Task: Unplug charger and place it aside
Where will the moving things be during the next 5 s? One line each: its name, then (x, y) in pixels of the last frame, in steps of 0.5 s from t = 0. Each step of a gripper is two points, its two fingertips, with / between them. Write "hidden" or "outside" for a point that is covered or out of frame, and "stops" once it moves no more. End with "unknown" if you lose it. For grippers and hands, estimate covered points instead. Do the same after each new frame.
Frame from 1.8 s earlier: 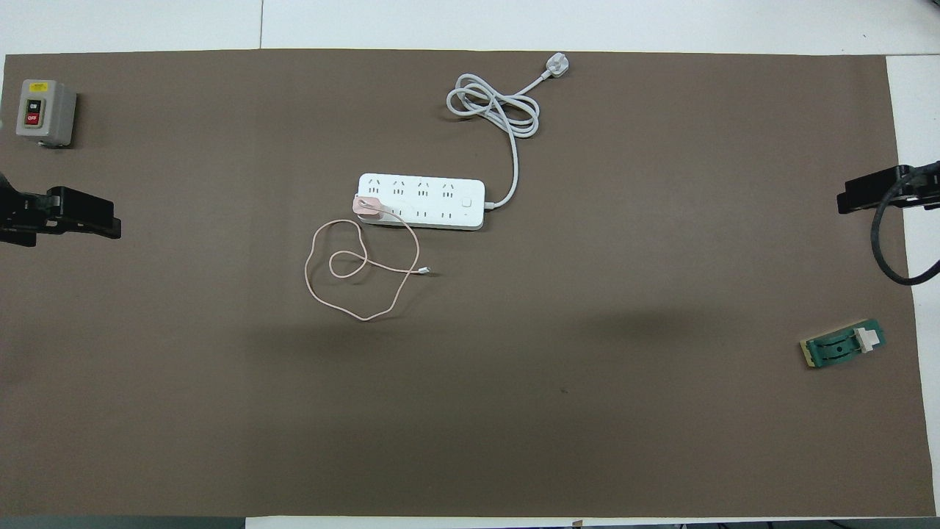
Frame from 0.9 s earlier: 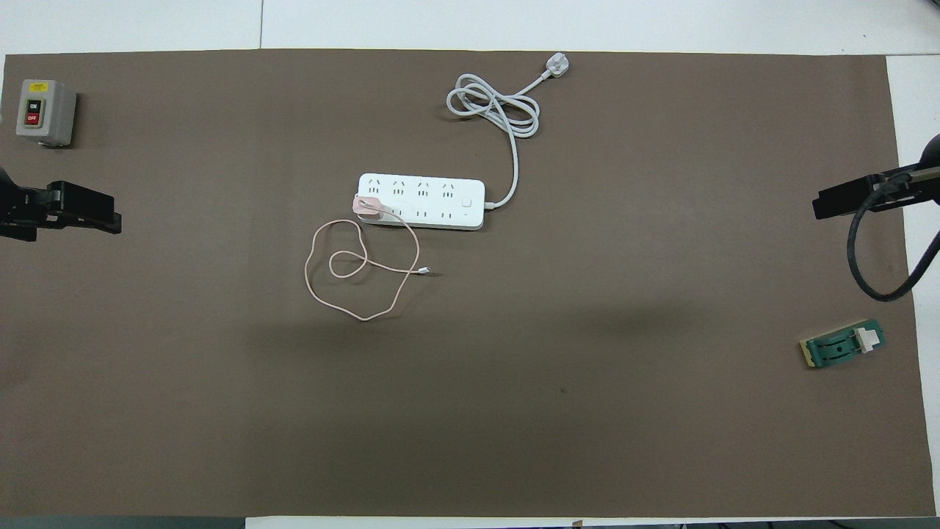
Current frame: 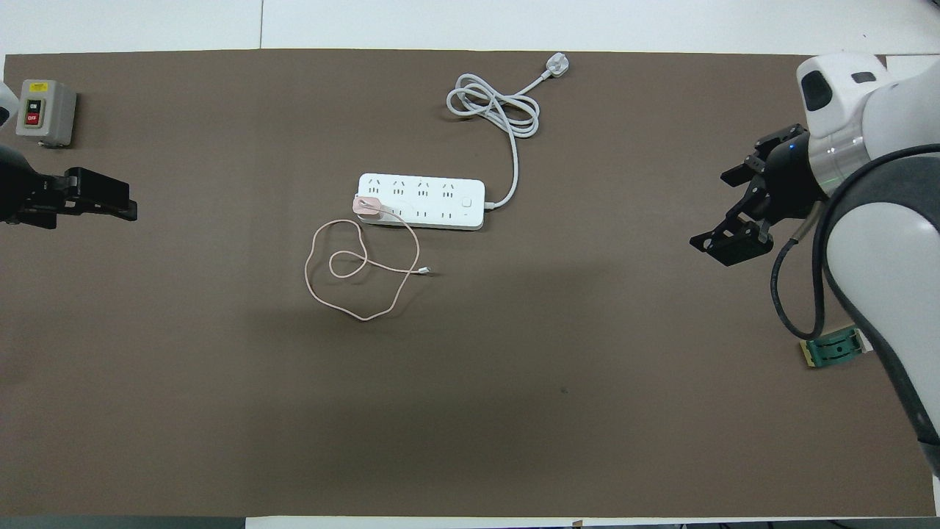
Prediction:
robot's left gripper: (127, 211)/(51, 220) (162, 199)/(93, 209) (215, 195)/(152, 202) (229, 189)/(164, 201) (225, 158)/(159, 172) (224, 147)/(158, 167) (227, 142)/(162, 168) (242, 132)/(200, 186) (259, 135)/(238, 198) (307, 155)/(296, 214) (345, 153)/(340, 208)
robot's right gripper: (732, 181)/(701, 239) (669, 193)/(660, 257) (589, 183)/(584, 244) (512, 175)/(506, 232) (489, 172)/(482, 226) (476, 181)/(470, 232) (482, 184)/(475, 233) (481, 180)/(476, 229) (476, 181)/(473, 229) (465, 179)/(461, 228) (465, 179)/(461, 226)

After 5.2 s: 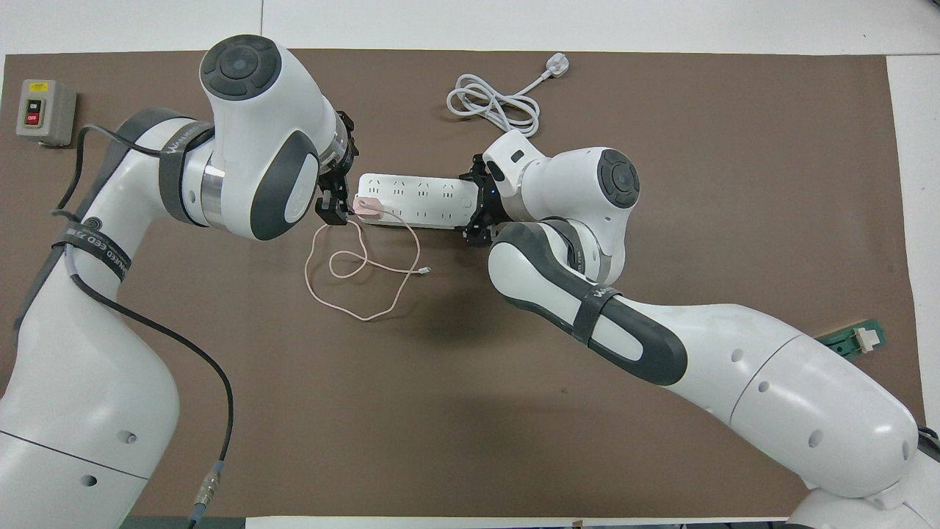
pink charger with cable: (367, 207) (367, 207) (367, 207) (367, 207) (367, 207) (366, 204) (352, 200) (316, 190) (252, 164) (164, 146) (135, 145)
robot's left gripper: (349, 154)/(345, 208) (367, 166)/(366, 219) (368, 176)/(366, 226) (368, 183)/(367, 229) (369, 195)/(368, 225) (370, 199)/(369, 216) (368, 196)/(367, 214) (332, 188)/(329, 209) (240, 149)/(227, 169) (169, 135)/(146, 146) (127, 145)/(103, 147)
robot's right gripper: (465, 180)/(461, 225) (465, 180)/(461, 225) (465, 180)/(461, 225) (465, 180)/(461, 225) (465, 180)/(461, 225) (465, 180)/(461, 225) (465, 180)/(461, 225) (465, 180)/(461, 225) (461, 179)/(454, 227) (464, 167)/(460, 220) (580, 139)/(570, 199)

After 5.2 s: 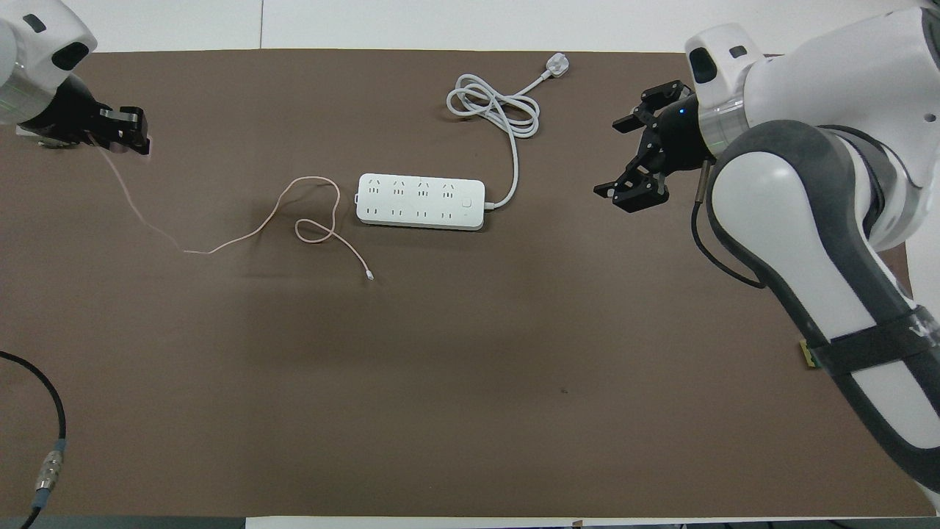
pink charger with cable: (137, 145) (147, 175) (157, 204) (210, 270) (227, 276) (234, 274) (261, 270) stops
robot's left gripper: (143, 147)/(121, 146) (175, 177)/(156, 176) (167, 233)/(148, 233) (212, 270)/(195, 271) (215, 278)/(171, 281) (164, 264)/(111, 266) (123, 233)/(65, 235) (59, 204)/outside (26, 213)/outside (11, 248)/outside outside
robot's right gripper: (618, 130)/(601, 189) (761, 150)/(729, 204) (874, 226)/(813, 253) (916, 239)/(844, 246) (899, 221)/(818, 226) (895, 215)/(814, 220) (922, 218)/(843, 218) stops

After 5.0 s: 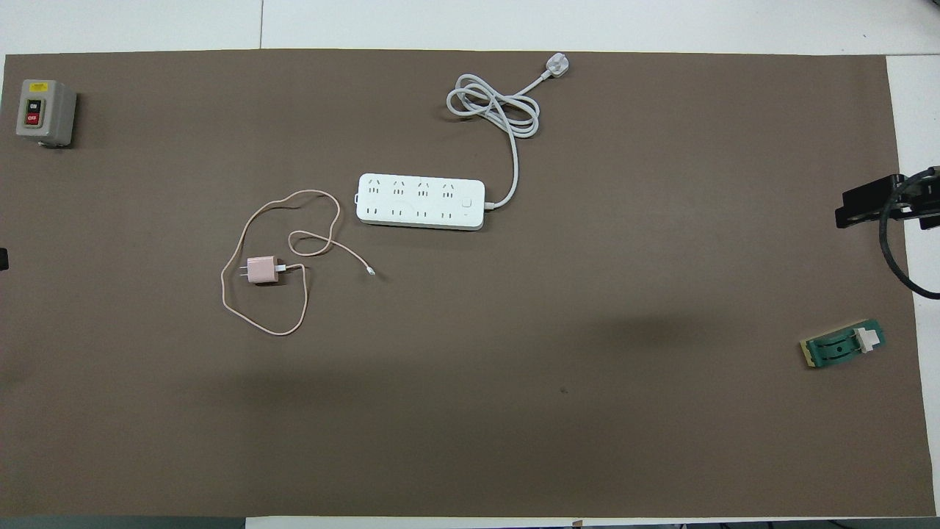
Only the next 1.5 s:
robot's left gripper: outside (44, 240)/outside (68, 235)/outside (89, 236)/(7, 238)

